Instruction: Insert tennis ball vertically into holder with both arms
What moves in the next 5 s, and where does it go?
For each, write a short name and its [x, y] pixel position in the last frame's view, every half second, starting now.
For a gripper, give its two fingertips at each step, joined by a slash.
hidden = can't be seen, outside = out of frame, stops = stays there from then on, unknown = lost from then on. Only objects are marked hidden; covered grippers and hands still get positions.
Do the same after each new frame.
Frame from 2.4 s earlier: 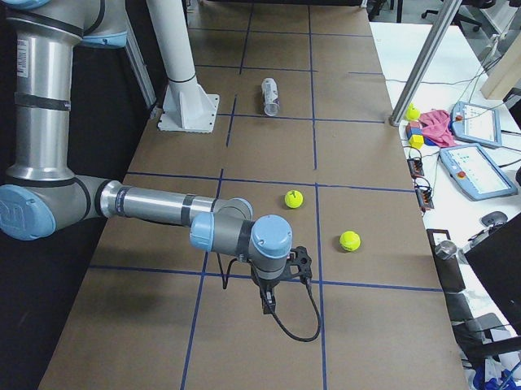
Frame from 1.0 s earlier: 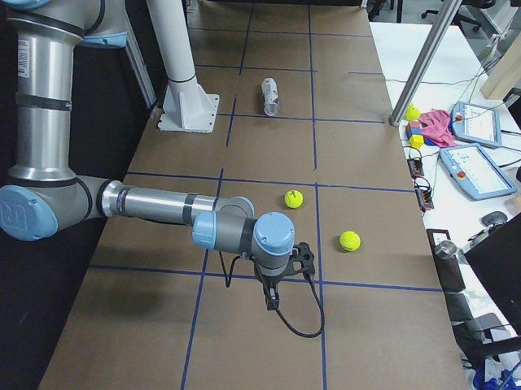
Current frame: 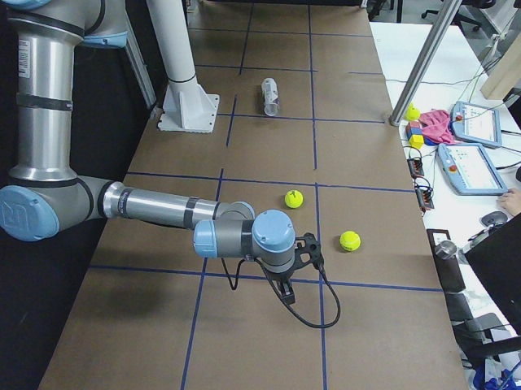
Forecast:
robot's left gripper: outside [319, 12]/[306, 16] [312, 33]/[295, 36] [298, 57]/[281, 60] [284, 73]/[267, 78] [283, 89]/[266, 94] [280, 97]/[263, 101] [279, 99]/[262, 104] [277, 102]/[260, 107] [277, 105]/[260, 109] [279, 107]/[262, 111]

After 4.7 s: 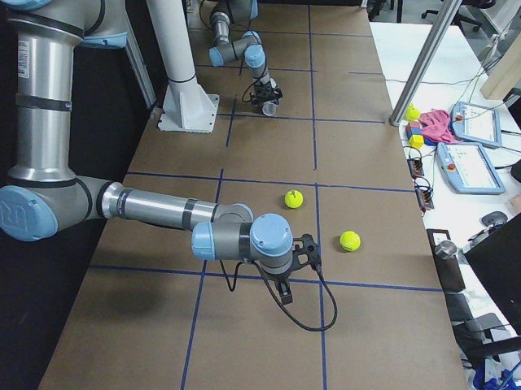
clear tennis ball can: [269, 97] [269, 97] [269, 97] [270, 97] [272, 97] [277, 86] [283, 74] [289, 72] [294, 77] [299, 82] [299, 87]
robot's left gripper: [278, 106]/[261, 111] [278, 107]/[262, 112] [278, 107]/[262, 112] [278, 109]/[264, 113] [280, 107]/[266, 111] [288, 87]/[273, 94] [297, 69]/[281, 76] [302, 54]/[286, 60] [308, 66]/[293, 72] [310, 74]/[296, 79] [308, 80]/[295, 86]
robot's right gripper: [276, 265]/[286, 295] [276, 265]/[286, 295] [276, 265]/[286, 295] [276, 265]/[286, 295] [277, 265]/[286, 295] [277, 265]/[286, 295] [277, 264]/[287, 294] [278, 263]/[288, 293] [279, 262]/[289, 291] [284, 258]/[295, 287] [302, 231]/[314, 258]

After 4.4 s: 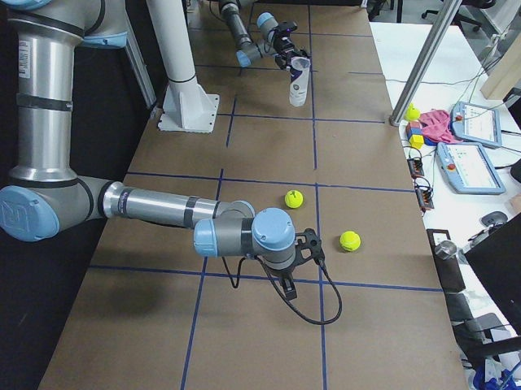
clear tennis ball can: [299, 81] [299, 86] [299, 91] [299, 93] [299, 93] [299, 93] [299, 93] [299, 93] [297, 94] [293, 96] [291, 98]
yellow tennis ball with logo: [294, 199] [294, 199] [294, 199] [294, 199] [294, 199] [294, 199] [294, 199] [294, 198] [296, 174] [300, 132] [297, 107]
robot's left gripper: [310, 72]/[296, 77] [309, 80]/[295, 85] [308, 81]/[295, 86] [308, 80]/[295, 86] [308, 80]/[294, 86] [308, 80]/[294, 86] [308, 80]/[294, 86] [308, 80]/[294, 86] [308, 80]/[294, 86] [306, 82]/[292, 87] [304, 84]/[290, 89]
robot's right gripper: [282, 260]/[292, 289] [298, 239]/[311, 267] [310, 200]/[320, 224] [308, 181]/[316, 201] [304, 179]/[312, 197] [298, 184]/[306, 202] [293, 189]/[302, 206] [292, 194]/[298, 207] [295, 174]/[301, 186] [300, 125]/[304, 137] [297, 103]/[299, 115]

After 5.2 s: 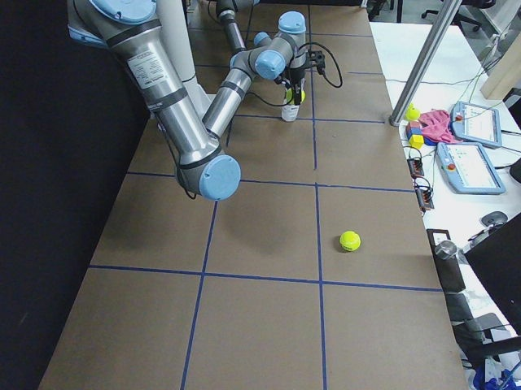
yellow tennis ball with logo: [296, 96] [298, 82] [300, 69] [301, 61] [298, 66] [296, 71] hidden hidden hidden hidden hidden
robot's right gripper: [295, 95]/[298, 107] [294, 77]/[295, 89] [297, 62]/[298, 74] [303, 58]/[303, 69] [300, 65]/[300, 75] [296, 69]/[297, 79] [294, 70]/[294, 82] [293, 66]/[293, 79] [305, 72]/[307, 86] [325, 101]/[333, 116] [337, 138]/[351, 153]

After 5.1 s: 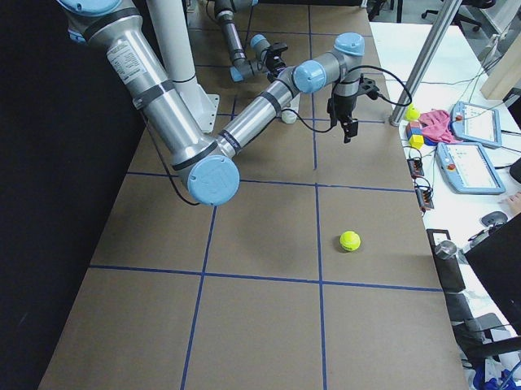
yellow tennis ball: [350, 241] [350, 241] [350, 241] [350, 241] [350, 241] [350, 240] [351, 236] [354, 206] [332, 135] [308, 87] [297, 73]
robot's right gripper: [339, 144]/[354, 160] [356, 200]/[375, 217] [349, 219]/[367, 237] [340, 224]/[357, 241] [339, 232]/[356, 249] [338, 235]/[355, 251] [342, 235]/[354, 246] [346, 193]/[356, 204] [332, 131]/[337, 143] [302, 82]/[303, 93] [292, 70]/[293, 79]

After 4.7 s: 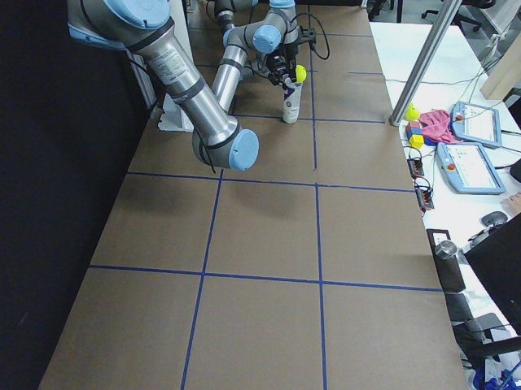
yellow tennis ball: [297, 74] [296, 72] [296, 70] [294, 84] [292, 98] [292, 99] [292, 101] [291, 102] [291, 102] [291, 102] hidden
robot's left gripper: [300, 86]/[287, 90] [299, 86]/[286, 91] [299, 86]/[286, 91] [300, 86]/[286, 90] [300, 86]/[287, 90] [301, 85]/[287, 90] [304, 80]/[289, 85] [305, 72]/[289, 77] [307, 67]/[291, 73] [313, 66]/[297, 73] [321, 60]/[306, 69]
robot's right gripper: [294, 73]/[295, 83] [291, 69]/[292, 79] [292, 67]/[293, 76] [292, 66]/[293, 77] [291, 63]/[292, 77] [291, 61]/[293, 75] [294, 61]/[296, 76] [303, 64]/[307, 79] [318, 89]/[327, 103] [326, 124]/[340, 140] [323, 155]/[341, 173]

